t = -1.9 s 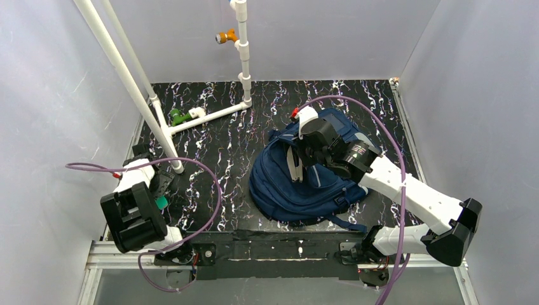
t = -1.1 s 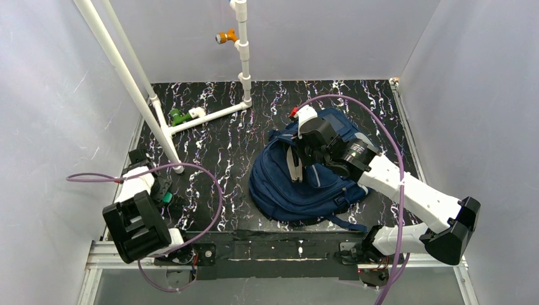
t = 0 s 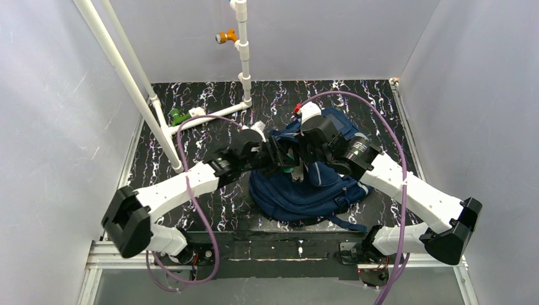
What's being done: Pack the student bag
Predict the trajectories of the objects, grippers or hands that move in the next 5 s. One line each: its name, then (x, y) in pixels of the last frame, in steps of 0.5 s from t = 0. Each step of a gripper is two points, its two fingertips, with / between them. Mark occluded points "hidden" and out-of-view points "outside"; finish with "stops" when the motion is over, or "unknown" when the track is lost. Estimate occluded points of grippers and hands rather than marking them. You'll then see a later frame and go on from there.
small teal green item: (288, 161) (299, 162) (294, 166) (294, 168) (295, 163) (297, 159) (298, 159) (298, 155) hidden hidden (294, 154)
left gripper: (291, 156)/(288, 167) (301, 155)/(293, 164) (298, 160)/(288, 166) (298, 163)/(288, 170) (299, 160)/(292, 170) (300, 158)/(296, 169) (301, 158)/(297, 168) (302, 154)/(298, 164) (303, 151)/(297, 160) (295, 150)/(288, 159) (282, 148)/(270, 156)

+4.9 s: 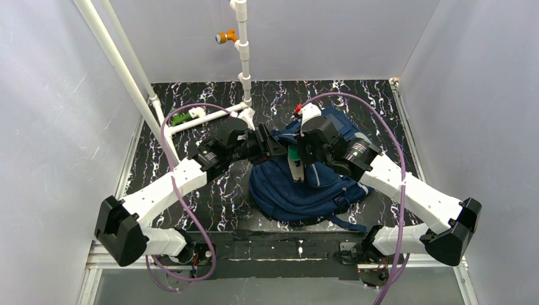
left gripper: (286, 150)/(274, 158) (272, 140)/(259, 149) (273, 137)/(261, 145) (278, 130)/(266, 135) (282, 131)/(270, 138) (279, 133)/(273, 138) (272, 138)/(268, 140) (268, 156)/(259, 160) (267, 172)/(253, 177) (264, 174)/(261, 175) (265, 171)/(263, 174)
right gripper: (302, 162)/(306, 164) (283, 173)/(290, 177) (283, 174)/(290, 178) (294, 171)/(299, 176) (297, 171)/(301, 175) (298, 172)/(302, 175) (299, 173)/(302, 176) (293, 178)/(301, 178) (287, 184)/(301, 179) (290, 178)/(306, 174) (274, 145)/(290, 141)

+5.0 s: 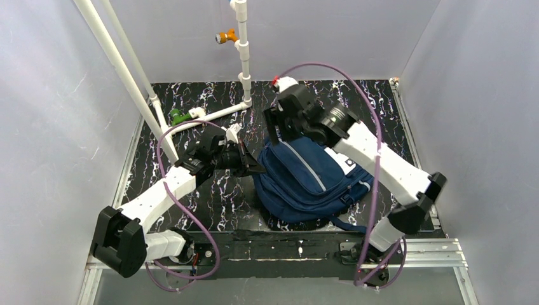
navy blue backpack: (315, 168) (316, 170) (319, 173) (318, 174) (317, 174) (315, 174) (314, 174) (310, 171) (307, 170) stops
left gripper: (265, 171)/(263, 174) (273, 174)/(271, 176) (281, 179)/(279, 181) (280, 186)/(277, 188) (277, 186)/(274, 188) (274, 186)/(272, 188) (270, 184)/(268, 186) (263, 179)/(261, 181) (260, 178)/(257, 180) (261, 181)/(250, 187) (258, 184)/(250, 189)
right gripper: (273, 143)/(289, 140) (270, 143)/(283, 138) (271, 145)/(283, 139) (270, 153)/(281, 147) (270, 155)/(279, 150) (272, 154)/(278, 151) (271, 152)/(275, 150) (257, 153)/(268, 154) (252, 153)/(267, 155) (251, 151)/(265, 154) (245, 152)/(259, 154)

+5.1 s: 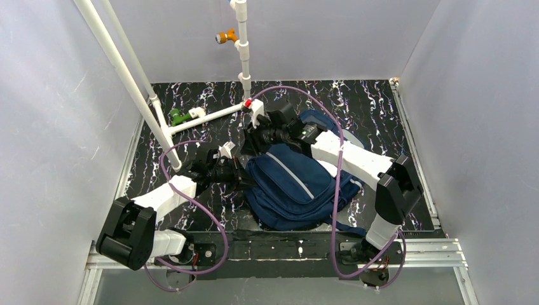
left gripper: (257, 185)/(250, 189) (258, 183)/(246, 190) (255, 173)/(237, 180) (251, 164)/(235, 174) (255, 160)/(240, 170) (255, 161)/(248, 166) stops
right gripper: (243, 152)/(258, 154) (248, 150)/(263, 148) (282, 158)/(297, 155) (313, 154)/(328, 154) (317, 155)/(333, 156) (313, 155)/(330, 156) (292, 143)/(307, 142) (280, 146)/(292, 143) (288, 141)/(294, 140) (285, 140)/(295, 138) (268, 152)/(282, 144)

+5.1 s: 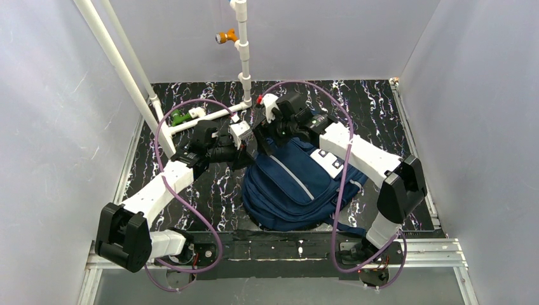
left gripper: (254, 163)/(251, 166) (254, 163)/(250, 167) (253, 163)/(250, 167) (253, 163)/(250, 167) (253, 163)/(250, 167) (252, 166)/(249, 168) (254, 170)/(250, 173) (257, 176)/(253, 178) (258, 178)/(254, 180) (258, 179)/(255, 181) (259, 177)/(250, 180)
right gripper: (264, 154)/(280, 146) (280, 144)/(296, 140) (288, 144)/(303, 142) (294, 148)/(308, 147) (298, 149)/(308, 149) (303, 147)/(310, 148) (290, 168)/(295, 160) (263, 205)/(267, 181) (253, 205)/(260, 182) (252, 193)/(261, 179) (255, 188)/(263, 180)

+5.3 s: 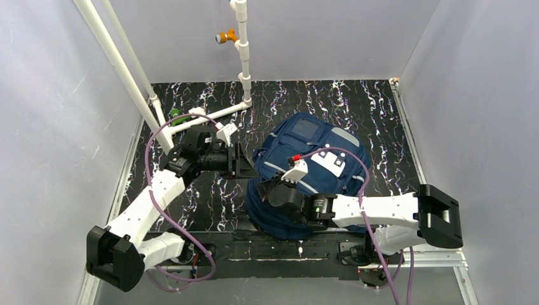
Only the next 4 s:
navy blue backpack: (307, 175) (307, 175) (306, 174) (294, 167) (289, 162) (284, 154) stops
left gripper: (259, 175)/(244, 179) (266, 168)/(256, 171) (264, 165)/(260, 166) (249, 150)/(246, 153) (244, 148)/(241, 151) (241, 148)/(237, 151) (238, 141)/(225, 153) (231, 133)/(209, 157) (217, 126)/(195, 162)
right gripper: (257, 187)/(264, 181) (257, 186)/(262, 184) (269, 193)/(274, 191) (288, 203)/(292, 200) (303, 190)/(307, 187) (315, 176)/(319, 172) (326, 164)/(337, 166) (343, 153)/(362, 159) (368, 142)/(389, 149)

